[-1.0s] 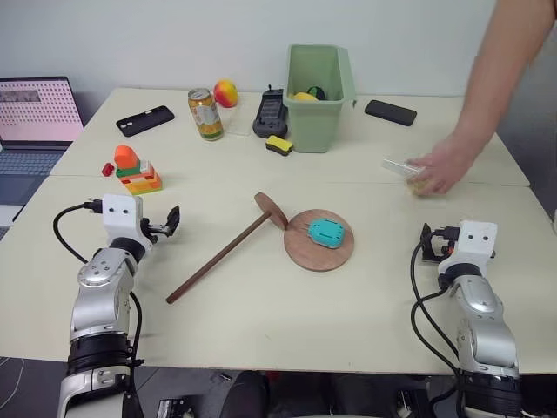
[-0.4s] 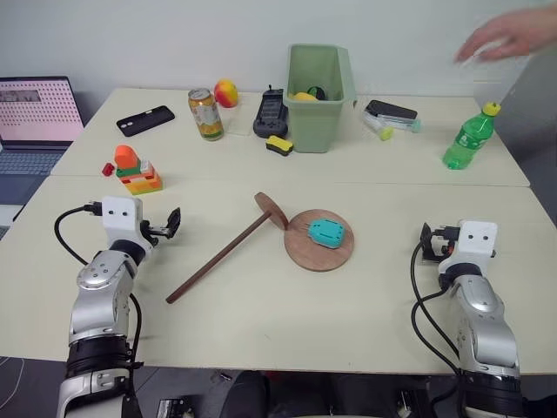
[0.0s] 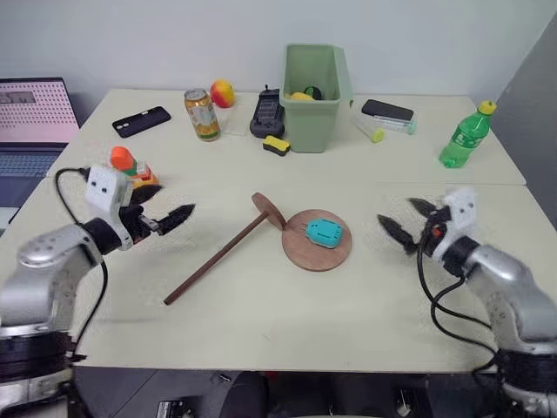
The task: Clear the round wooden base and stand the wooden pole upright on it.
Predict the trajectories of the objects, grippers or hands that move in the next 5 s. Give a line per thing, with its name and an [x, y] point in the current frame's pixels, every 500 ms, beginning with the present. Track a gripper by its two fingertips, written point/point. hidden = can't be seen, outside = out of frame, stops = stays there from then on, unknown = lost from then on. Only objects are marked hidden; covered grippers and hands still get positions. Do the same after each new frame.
teal plastic gadget: [324, 233] [325, 233] [324, 233] [332, 204] [385, 163] [393, 179] [398, 181] [397, 181] [396, 180] [402, 182] [402, 183]
wooden pole with disc top: [237, 239] [238, 239] [238, 238] [238, 238] [237, 239] [235, 240] [240, 236] [239, 236] [237, 236] [254, 141] [318, 127]
clear tube with yellow cap: [367, 128] [359, 129] [354, 133] [352, 133] [350, 133] [347, 132] [354, 133] [354, 133] [353, 132] [361, 134] [363, 134]
clear tube with green cap: [394, 125] [394, 131] [392, 142] [389, 145] [387, 145] [384, 144] [391, 146] [390, 146] [389, 146] [397, 147] [398, 146]
left gripper: [195, 205]/[163, 186] [265, 254]/[252, 213] [274, 252]/[259, 209] [275, 249]/[259, 206] [277, 243]/[261, 201] [267, 241]/[252, 204] [239, 247]/[225, 220] [244, 245]/[234, 225] [245, 243]/[238, 231] [263, 156]/[257, 147] [331, 140]/[324, 136]
right gripper: [378, 215]/[408, 199] [330, 239]/[339, 207] [315, 249]/[325, 219] [322, 217]/[335, 196] [373, 163]/[394, 154] [365, 197]/[384, 185] [320, 272]/[330, 233] [320, 273]/[333, 236] [322, 270]/[338, 235] [330, 259]/[348, 224] [341, 260]/[368, 231]

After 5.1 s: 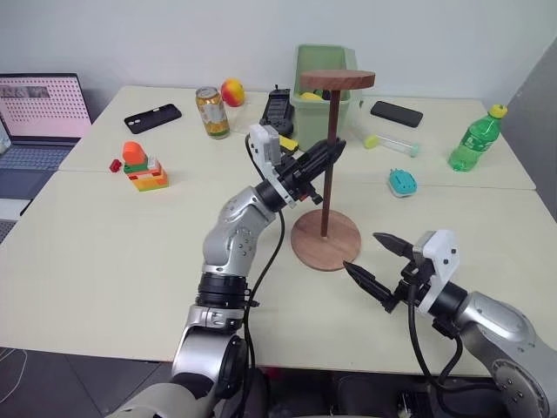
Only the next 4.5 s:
teal plastic gadget: [402, 183] [403, 184] [403, 184] [401, 186] [396, 190] [391, 194] [387, 196] [386, 198] [386, 196] [388, 188]
wooden pole with disc top: [333, 129] [340, 153] [342, 152] [348, 161] [339, 167] [330, 173] [323, 178] [319, 180] [317, 181] [318, 175]
clear tube with yellow cap: [363, 134] [368, 133] [372, 133] [371, 135] [366, 141] [361, 147] [357, 150] [354, 152] [354, 150] [356, 139]
clear tube with green cap: [398, 146] [401, 143] [402, 139] [400, 141] [394, 147] [388, 154] [384, 157] [382, 159] [383, 156] [386, 145]
left gripper: [346, 142]/[339, 138] [352, 162]/[346, 158] [353, 161]/[347, 157] [358, 175]/[352, 169] [349, 183]/[344, 176] [341, 190]/[336, 183] [335, 196]/[331, 189] [332, 199]/[328, 192] [330, 201]/[327, 193] [315, 224]/[313, 213]
right gripper: [343, 261]/[372, 233] [357, 260]/[389, 236] [358, 257]/[392, 234] [358, 254]/[392, 232] [358, 255]/[392, 233] [358, 256]/[392, 234] [358, 255]/[391, 232] [358, 251]/[391, 228] [355, 249]/[388, 226] [351, 247]/[384, 224]

